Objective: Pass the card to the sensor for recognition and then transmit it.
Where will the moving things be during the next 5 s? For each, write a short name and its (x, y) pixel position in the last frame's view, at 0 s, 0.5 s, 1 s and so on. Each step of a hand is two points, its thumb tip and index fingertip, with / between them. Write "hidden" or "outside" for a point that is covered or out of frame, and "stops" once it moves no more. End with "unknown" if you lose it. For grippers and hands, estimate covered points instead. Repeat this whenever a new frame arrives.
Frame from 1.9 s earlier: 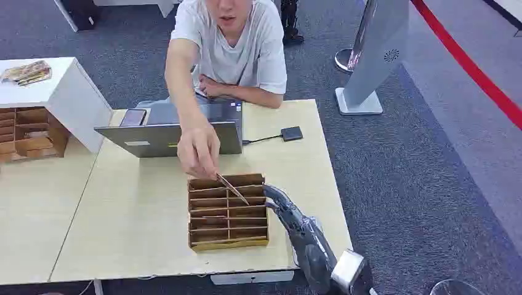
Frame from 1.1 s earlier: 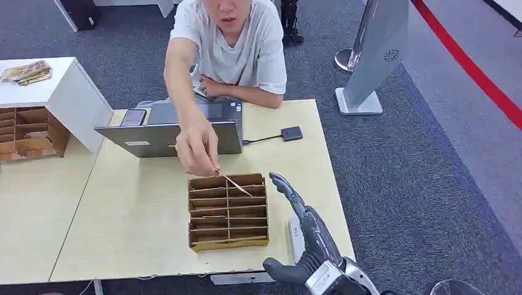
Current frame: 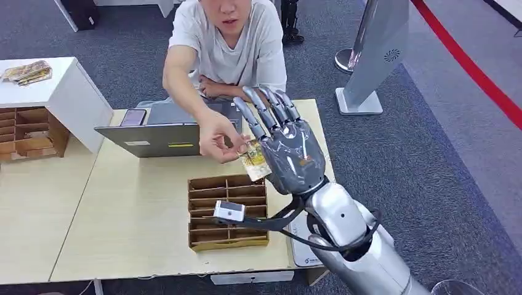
yellow picture card: (256, 161) (246, 152) (238, 146) (239, 136) (223, 158) (237, 217) (264, 253) (274, 255) (278, 242) (291, 234) (302, 232)
five-fingered robot hand: (263, 172)/(236, 99) (253, 166)/(229, 99) (246, 159)/(226, 103) (240, 142)/(234, 130) (227, 159)/(223, 145) (250, 209)/(248, 193) (274, 245)/(272, 227) (283, 249)/(281, 232) (287, 238)/(286, 222) (299, 230)/(299, 215) (308, 229)/(308, 213)
human hand on the left: (244, 147)/(239, 155) (235, 143)/(229, 151) (227, 142)/(222, 149) (228, 136)/(225, 145) (139, 68)/(135, 78) (125, 111)/(119, 121) (126, 111)/(118, 123) (126, 108)/(120, 120) (132, 113)/(119, 120) (128, 111)/(119, 120) (125, 108)/(119, 119)

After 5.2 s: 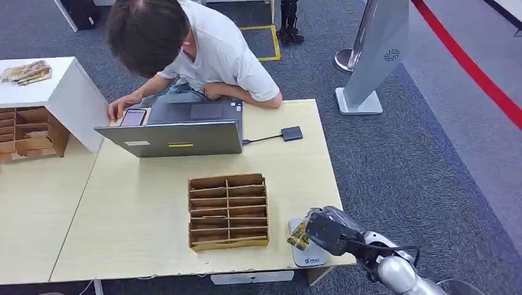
yellow picture card: (304, 232) (300, 235) (306, 231) (309, 229) (310, 227) (310, 225) (308, 211) (303, 188) (299, 165) (283, 156) (259, 142)
five-fingered robot hand: (311, 229)/(311, 213) (308, 231)/(308, 214) (312, 227)/(312, 211) (315, 224)/(313, 209) (316, 222)/(313, 208) (317, 221)/(312, 207) (314, 208)/(311, 194) (309, 187)/(308, 173) (304, 166)/(305, 152) (290, 157)/(290, 143) (266, 143)/(263, 130)

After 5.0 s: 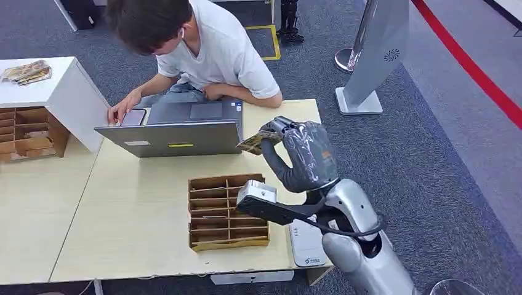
yellow picture card: (259, 142) (245, 124) (258, 108) (259, 97) (261, 97) (260, 101) (254, 103) (233, 94) (213, 85) (197, 80) (199, 90)
five-fingered robot hand: (266, 143)/(263, 130) (250, 125)/(249, 111) (263, 109)/(261, 94) (264, 98)/(262, 83) (265, 98)/(262, 83) (264, 102)/(261, 86) (260, 109)/(258, 91) (252, 124)/(258, 90) (244, 139)/(258, 89) (245, 158)/(261, 95) (275, 187)/(273, 126)
human hand on the right: (206, 85)/(206, 95) (206, 85)/(206, 95) (205, 85)/(205, 95) (206, 85)/(205, 95) (200, 68)/(187, 76) (244, 81)/(215, 95) (251, 99)/(225, 115) (231, 90)/(212, 103) (212, 80)/(199, 90) (197, 74)/(189, 82) (201, 82)/(191, 90)

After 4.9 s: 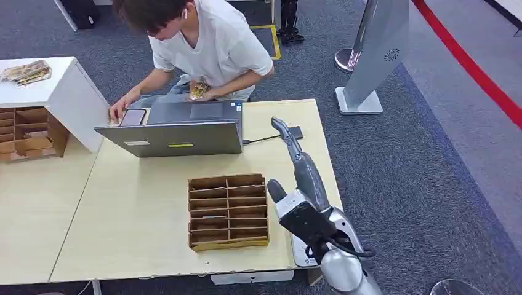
five-fingered robot hand: (272, 183)/(272, 120) (287, 205)/(273, 148) (303, 223)/(279, 173) (277, 230)/(269, 174) (252, 238)/(260, 175) (245, 230)/(251, 168) (249, 212)/(243, 157) (252, 200)/(236, 150) (251, 200)/(237, 160) (250, 201)/(237, 170) (247, 202)/(235, 173)

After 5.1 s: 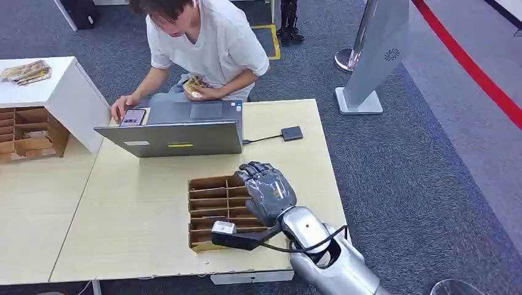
yellow picture card: (194, 86) (195, 85) (193, 87) (194, 89) (194, 91) (196, 91) (197, 90) (214, 86) (227, 95) (223, 116) (228, 112)
yellow picture card: hidden hidden hidden hidden (247, 180) (240, 166) (232, 151) (221, 128) (220, 109) (228, 103) (229, 109)
five-fingered robot hand: (246, 202)/(235, 174) (245, 205)/(233, 174) (246, 204)/(237, 175) (247, 196)/(240, 175) (244, 184)/(240, 172) (236, 169)/(232, 157) (228, 154)/(225, 142) (219, 131)/(215, 116) (219, 113)/(211, 94) (227, 107)/(214, 85) (226, 121)/(208, 74)
human hand on the left: (129, 105)/(122, 118) (127, 106)/(120, 119) (128, 106)/(121, 118) (130, 106)/(123, 116) (129, 106)/(121, 118) (127, 107)/(120, 119) (125, 108)/(118, 120) (122, 111)/(115, 123) (122, 114)/(117, 125) stops
human hand on the right: (194, 79)/(184, 89) (197, 79)/(187, 89) (195, 81)/(185, 90) (195, 83)/(186, 92) (195, 85)/(186, 92) (196, 85)/(187, 90) (197, 85)/(188, 88) (211, 77)/(198, 84) (227, 80)/(206, 91) (230, 97)/(202, 104) (233, 94)/(216, 100)

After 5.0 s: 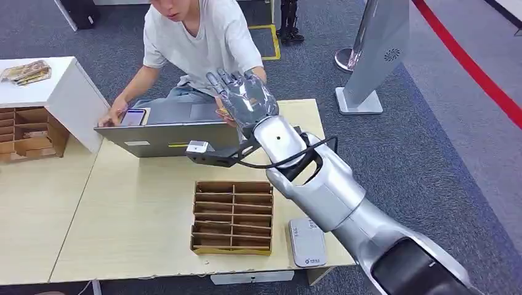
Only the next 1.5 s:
yellow picture card: (228, 112) hidden (198, 77) (196, 81)
yellow picture card: (229, 109) hidden (198, 76) (196, 81)
five-fingered robot hand: (226, 121)/(208, 74) (221, 151)/(211, 77) (263, 191)/(246, 106) (327, 210)/(280, 139)
human hand on the left: (122, 116)/(117, 125) (151, 102)/(145, 115) (197, 94)/(192, 108) (198, 95)/(195, 108)
human hand on the right: (233, 94)/(216, 100) (224, 78)/(208, 86) (202, 74)/(190, 80) (200, 78)/(188, 85)

